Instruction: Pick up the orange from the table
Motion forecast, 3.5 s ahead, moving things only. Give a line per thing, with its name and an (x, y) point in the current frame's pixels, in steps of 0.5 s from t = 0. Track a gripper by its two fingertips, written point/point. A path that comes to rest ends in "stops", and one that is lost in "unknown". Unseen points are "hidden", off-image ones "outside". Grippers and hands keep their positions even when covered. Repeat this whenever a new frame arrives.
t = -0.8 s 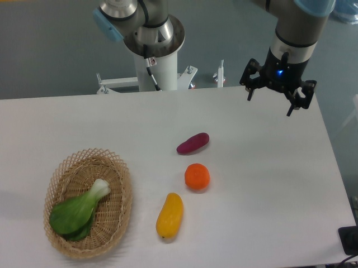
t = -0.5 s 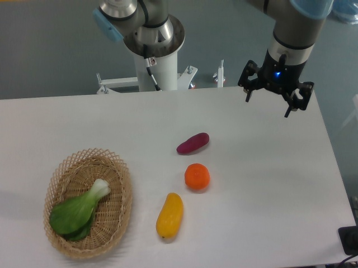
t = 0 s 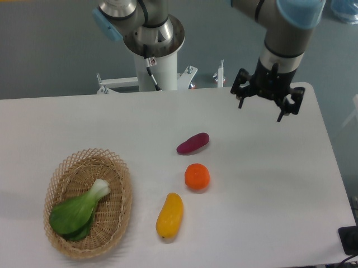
orange: (197, 176) (197, 176) (197, 176) (197, 176) (197, 176) (200, 176) (212, 169) (232, 154)
gripper: (279, 117)/(244, 105) (241, 143)/(208, 135) (213, 166)/(183, 158) (211, 175)/(183, 167) (212, 179)/(184, 171) (208, 179)/(188, 173) (220, 177)/(198, 173) (246, 153)/(222, 144)

